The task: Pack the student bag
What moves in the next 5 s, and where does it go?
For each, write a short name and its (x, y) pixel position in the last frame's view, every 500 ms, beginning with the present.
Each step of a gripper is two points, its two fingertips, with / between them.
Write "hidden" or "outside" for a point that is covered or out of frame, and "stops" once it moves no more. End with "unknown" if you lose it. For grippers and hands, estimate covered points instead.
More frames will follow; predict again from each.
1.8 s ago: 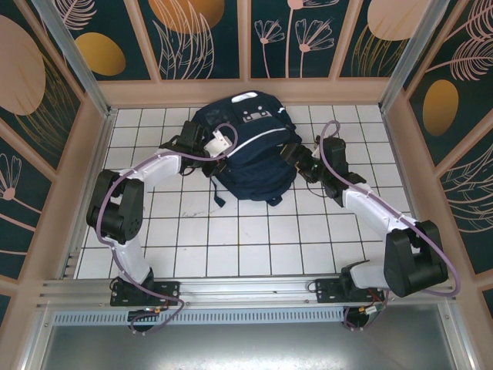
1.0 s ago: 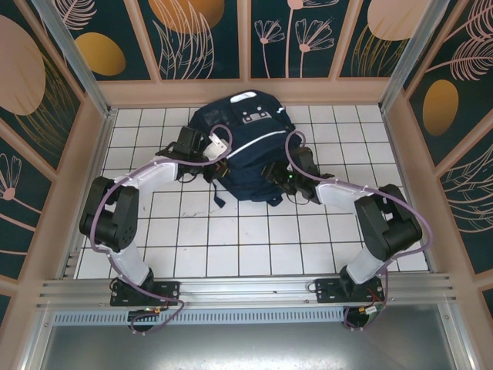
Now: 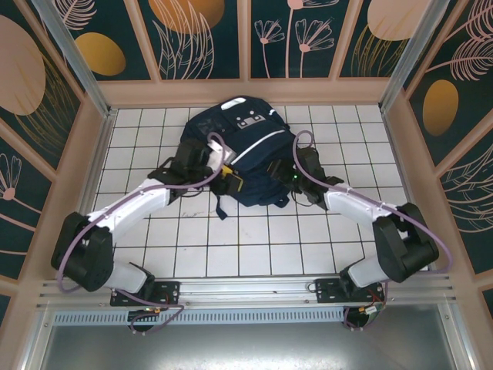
robot's left gripper: (231, 173)/(241, 181) (184, 159)/(204, 156) (179, 159)/(200, 152) (204, 164)/(214, 155) (220, 160)/(224, 153) (225, 158)/(226, 155) (229, 156)/(230, 155) (231, 156)/(232, 156) (216, 160)/(222, 152) (227, 174)/(233, 166) (246, 169)/(250, 161)
robot's right gripper: (272, 169)/(284, 177) (235, 178)/(247, 178) (237, 178)/(243, 178) (238, 178)/(239, 178) (238, 178)/(239, 178) (241, 178)/(242, 178) (257, 177)/(257, 177) (278, 166)/(278, 166) (273, 169)/(273, 169) (262, 174)/(262, 174) (266, 171)/(266, 171)

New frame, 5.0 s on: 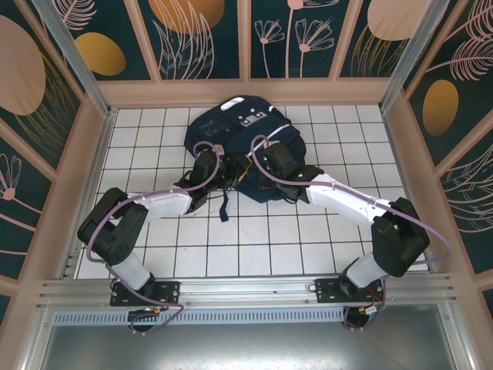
navy blue backpack: (247, 147) (249, 147) (239, 148) (231, 149) (229, 150) (229, 149) (228, 149) (228, 149) (228, 148) (225, 147) (223, 146)
robot's left gripper: (246, 169)/(250, 161) (246, 165)/(248, 160) (237, 164)/(237, 164) (201, 159)/(201, 158) (202, 157)/(202, 157) (202, 157)/(202, 156) (201, 156)/(201, 156) (199, 157)/(200, 156) (197, 157)/(198, 156) (195, 156)/(195, 155) (178, 157)/(191, 145)
robot's right gripper: (266, 171)/(266, 171) (271, 170)/(271, 170) (279, 165)/(279, 165) (292, 153)/(292, 153) (244, 173)/(256, 166) (242, 170)/(256, 161) (249, 166)/(249, 166) (275, 160)/(275, 160) (278, 148)/(278, 148) (271, 139)/(271, 139) (277, 132)/(295, 127)

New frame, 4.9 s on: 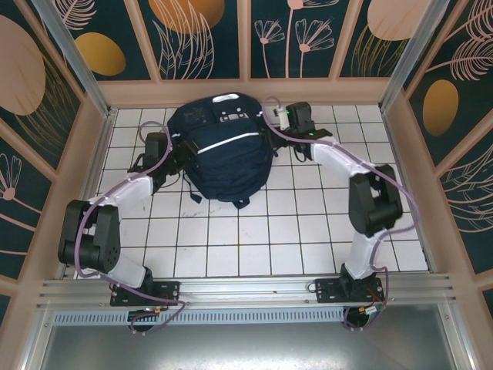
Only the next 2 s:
robot's left gripper: (183, 158)/(194, 148) (131, 153)/(152, 134) (116, 183)/(142, 168) (127, 171)/(155, 164) (130, 170)/(157, 165)
robot's right gripper: (270, 135)/(284, 130) (337, 119)/(367, 128) (342, 156)/(369, 163) (343, 170)/(370, 176) (340, 168)/(368, 172)

